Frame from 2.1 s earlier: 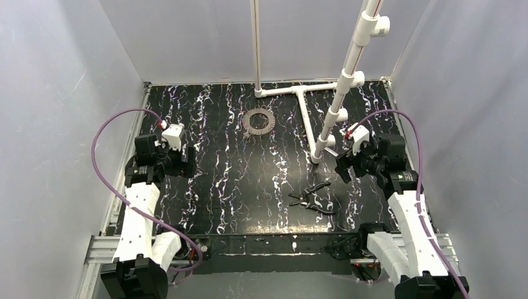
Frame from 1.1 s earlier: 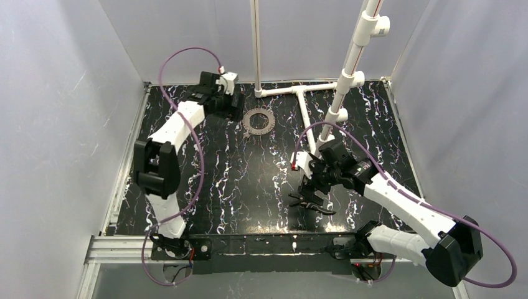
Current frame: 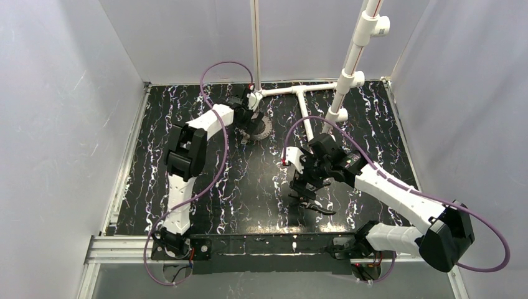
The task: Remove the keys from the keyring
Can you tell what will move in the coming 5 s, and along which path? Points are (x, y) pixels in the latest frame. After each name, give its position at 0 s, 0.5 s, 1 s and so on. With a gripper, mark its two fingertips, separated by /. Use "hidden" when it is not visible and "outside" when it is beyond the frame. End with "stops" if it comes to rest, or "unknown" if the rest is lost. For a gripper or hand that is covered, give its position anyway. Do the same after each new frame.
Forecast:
large flat metal keyring with small keys: (257, 127) (251, 140) (245, 152) (239, 164) (238, 165) (238, 165) (238, 165) (236, 161) (235, 152) (234, 143) (234, 140)
left gripper: (248, 132)/(257, 128) (238, 139)/(247, 136) (228, 144)/(236, 142) (218, 150)/(226, 149) (219, 154)/(225, 153) (221, 159)/(225, 156) (223, 154)/(226, 152) (223, 147)/(225, 147) (217, 140)/(218, 139) (211, 133)/(211, 132) (212, 131)/(212, 129)
right gripper: (307, 198)/(291, 188) (299, 195)/(283, 184) (290, 192)/(274, 180) (282, 189)/(265, 176) (279, 188)/(263, 174) (278, 188)/(262, 173) (269, 182)/(255, 167) (260, 174)/(248, 158) (253, 162)/(244, 152) (246, 150)/(239, 147) (240, 145)/(238, 143)

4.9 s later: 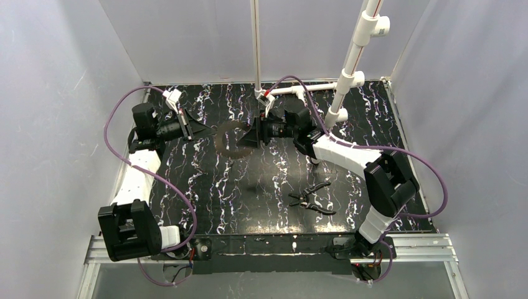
large flat metal keyring with small keys: (234, 140) (234, 141) (237, 134) (238, 129) (238, 126) (238, 126) (238, 126) (237, 121) (237, 120) (241, 127) (238, 140)
left gripper: (212, 131)/(212, 130) (214, 130)/(214, 126) (205, 127)/(206, 122) (208, 150)/(211, 146) (220, 159)/(223, 155) (231, 159)/(235, 155) (232, 154)/(236, 150) (232, 152)/(236, 149) (231, 147)/(232, 145) (226, 146)/(227, 144) (217, 153)/(218, 152)
right gripper: (240, 145)/(238, 143) (237, 143)/(237, 141) (238, 135)/(238, 132) (240, 130)/(240, 127) (239, 127)/(239, 125) (238, 128)/(238, 126) (238, 127)/(238, 125) (239, 123)/(239, 120) (239, 121)/(239, 119) (242, 128)/(242, 126) (244, 140)/(242, 134)

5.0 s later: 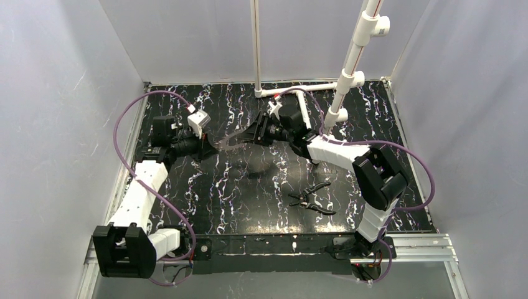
large flat metal keyring with small keys: (238, 139) (227, 164) (219, 173) (217, 174) (215, 176) (219, 181) (215, 189) (217, 185) (221, 186) (213, 187) (215, 183)
left gripper: (217, 153)/(219, 151) (211, 162)/(213, 161) (207, 164)/(209, 163) (207, 163)/(208, 161) (207, 162)/(208, 160) (212, 166)/(213, 163) (212, 164)/(213, 161) stops
right gripper: (243, 140)/(243, 134) (245, 150)/(240, 143) (243, 155)/(241, 150) (242, 157)/(243, 146) (240, 160)/(244, 142) (241, 178)/(239, 158) (239, 174)/(236, 155) (230, 181)/(227, 166) (223, 178)/(221, 166) (218, 176)/(216, 167) (214, 178)/(213, 169)

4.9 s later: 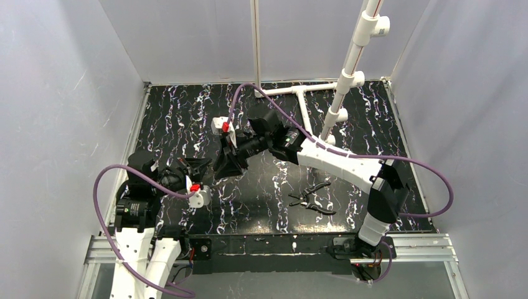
right gripper: (214, 178)/(213, 169) (214, 175)/(213, 168) (214, 175)/(212, 168) (214, 174)/(212, 168) (214, 172)/(213, 168) (215, 172)/(214, 164) (212, 170)/(213, 159) (210, 171)/(210, 163) (210, 168)/(210, 166) stops

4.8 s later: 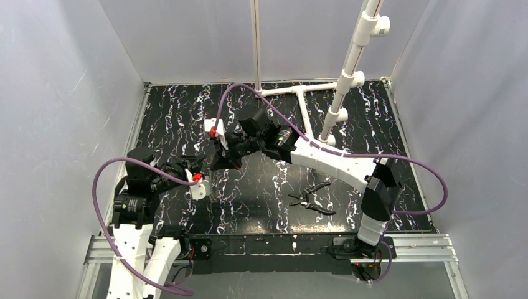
right gripper: (211, 170)/(210, 168) (214, 169)/(213, 168) (214, 169)/(213, 167) (212, 171)/(212, 169) (214, 168)/(213, 167) (216, 164)/(215, 163) (218, 165)/(217, 163) (220, 166)/(219, 164) (220, 167)/(219, 165) (222, 169)/(221, 167) (224, 175)/(224, 170)

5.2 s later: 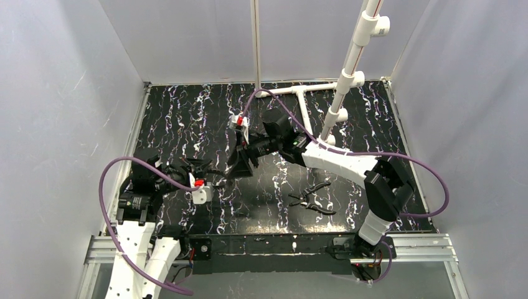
large flat metal keyring with small keys: (214, 179) (219, 189) (223, 190) (226, 194) (230, 196) (230, 202) stops
left gripper: (211, 163)/(212, 160) (216, 167)/(216, 165) (219, 173)/(220, 170) (222, 178)/(223, 175) (223, 180)/(224, 177) (225, 183)/(226, 180) stops
right gripper: (225, 178)/(225, 170) (232, 179)/(230, 160) (234, 182)/(230, 164) (230, 186)/(226, 172) (229, 195)/(224, 181) (230, 196)/(224, 183) (228, 196)/(225, 187) (230, 198)/(225, 190) (229, 197)/(226, 192) (228, 196)/(226, 193) (230, 188)/(229, 185)

